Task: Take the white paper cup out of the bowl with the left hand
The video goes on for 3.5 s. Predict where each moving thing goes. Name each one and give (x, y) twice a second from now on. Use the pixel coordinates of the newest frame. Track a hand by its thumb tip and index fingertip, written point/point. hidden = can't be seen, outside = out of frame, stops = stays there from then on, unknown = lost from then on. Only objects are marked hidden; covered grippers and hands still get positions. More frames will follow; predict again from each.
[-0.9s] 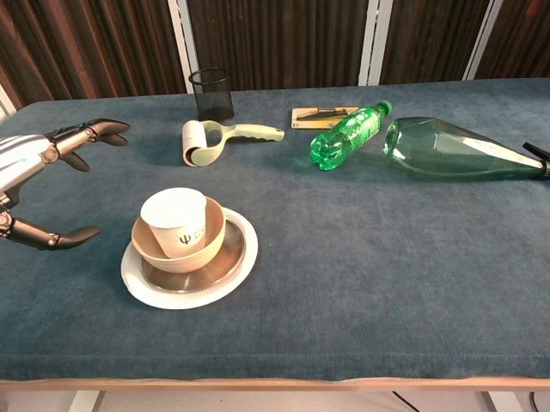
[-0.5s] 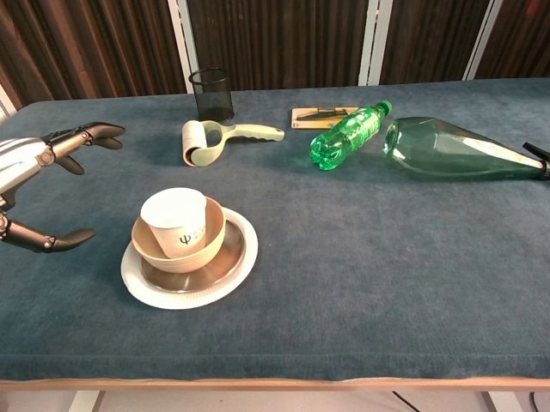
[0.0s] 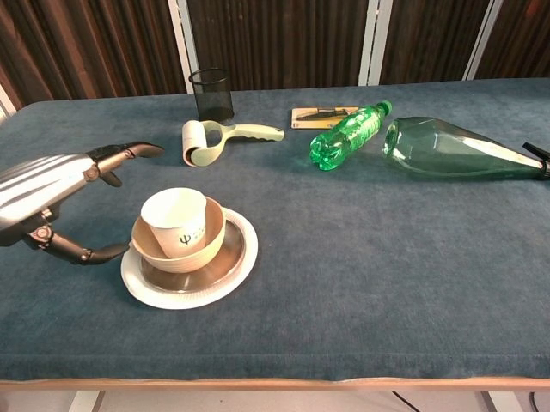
white paper cup: (176, 224) (176, 224) (176, 224) (169, 226) (141, 196) (71, 167) (28, 239) (26, 245)
left robot hand: (129, 246)/(164, 151) (183, 239)/(214, 151) (212, 235)/(241, 159) (206, 232)/(231, 177) (184, 197)/(206, 143) (119, 167)/(144, 111) (68, 241)/(93, 197) (66, 248)/(100, 167)

